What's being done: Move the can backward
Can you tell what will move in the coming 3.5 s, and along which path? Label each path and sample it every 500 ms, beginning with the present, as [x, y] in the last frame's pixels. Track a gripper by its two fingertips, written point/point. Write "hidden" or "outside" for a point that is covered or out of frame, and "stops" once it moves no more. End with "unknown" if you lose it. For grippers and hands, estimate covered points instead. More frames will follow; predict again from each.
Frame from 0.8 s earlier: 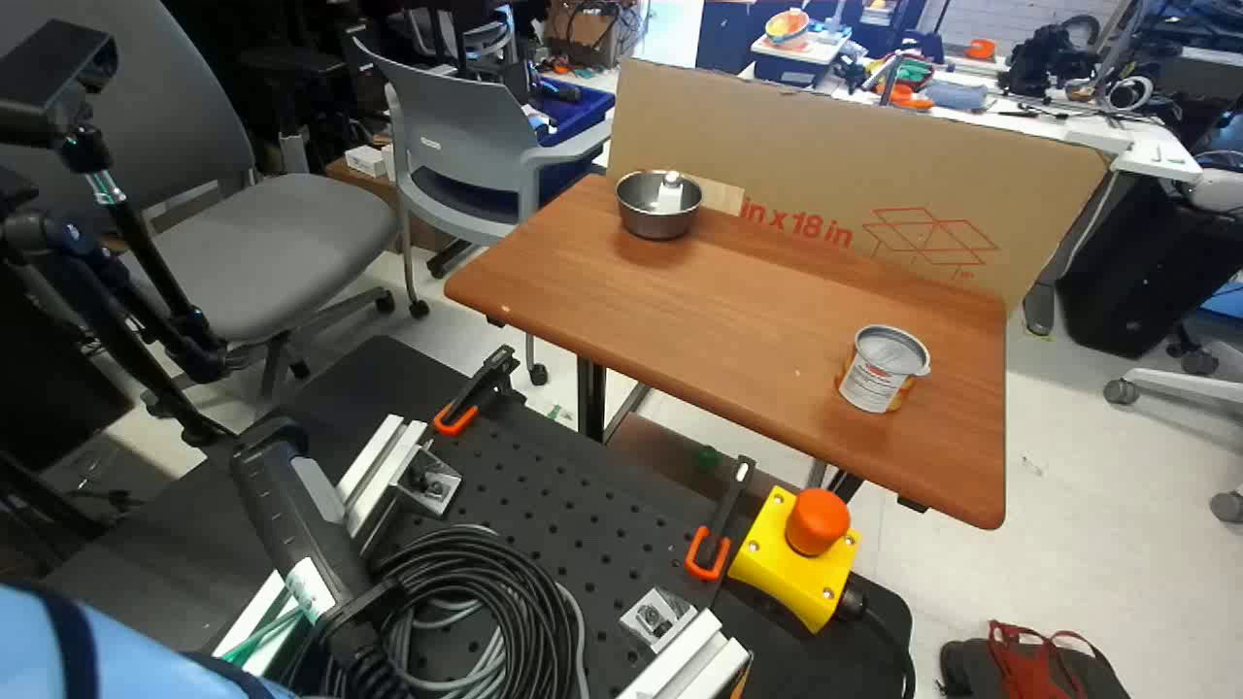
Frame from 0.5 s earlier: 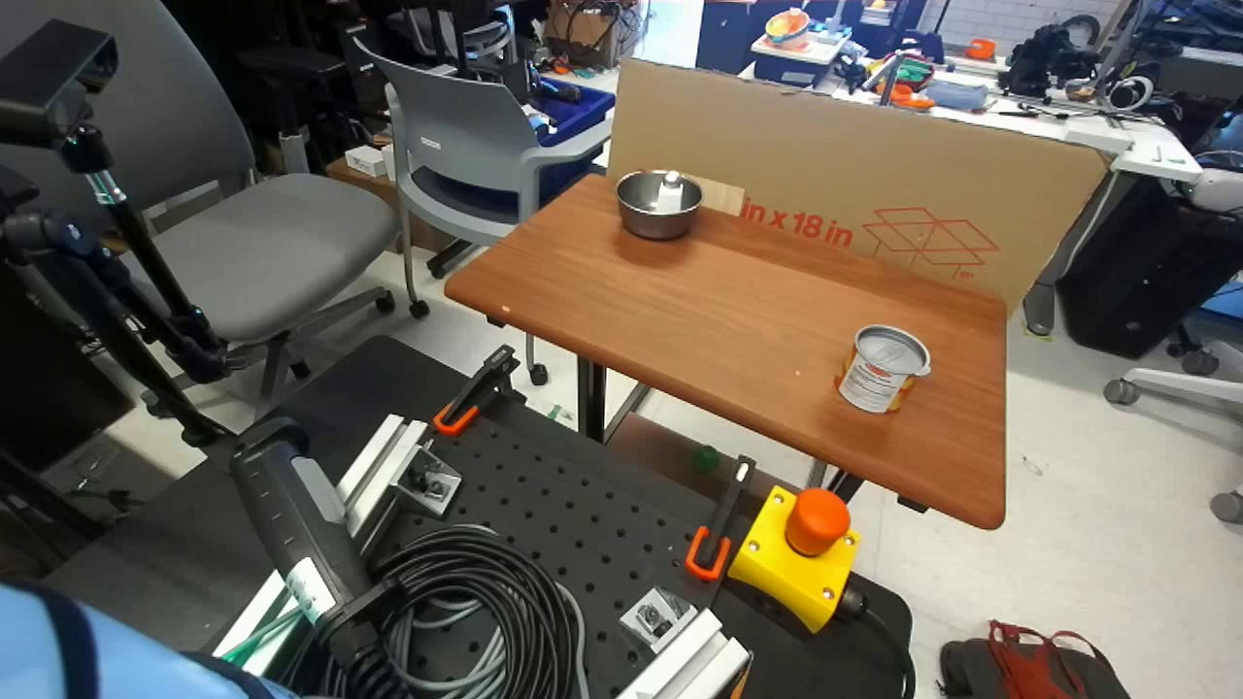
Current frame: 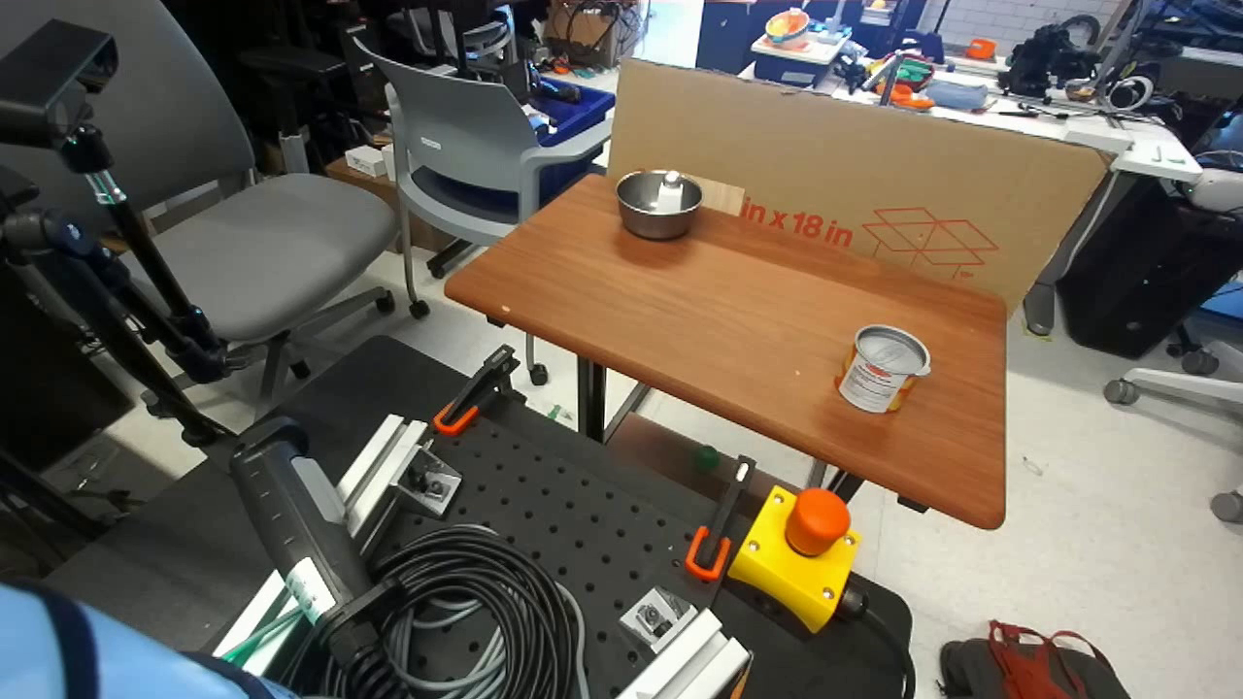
orange and white can: [884, 369] [884, 369] [884, 369] [884, 369] [884, 369] [880, 357] [875, 338] [872, 328]
gripper: [470, 17]/outside [550, 112]/[463, 73] [670, 256]/[574, 210] [784, 386]/[683, 338] [861, 441]/[755, 402] [885, 423]/[785, 394] [902, 337]/[810, 314] [910, 262]/[824, 240]

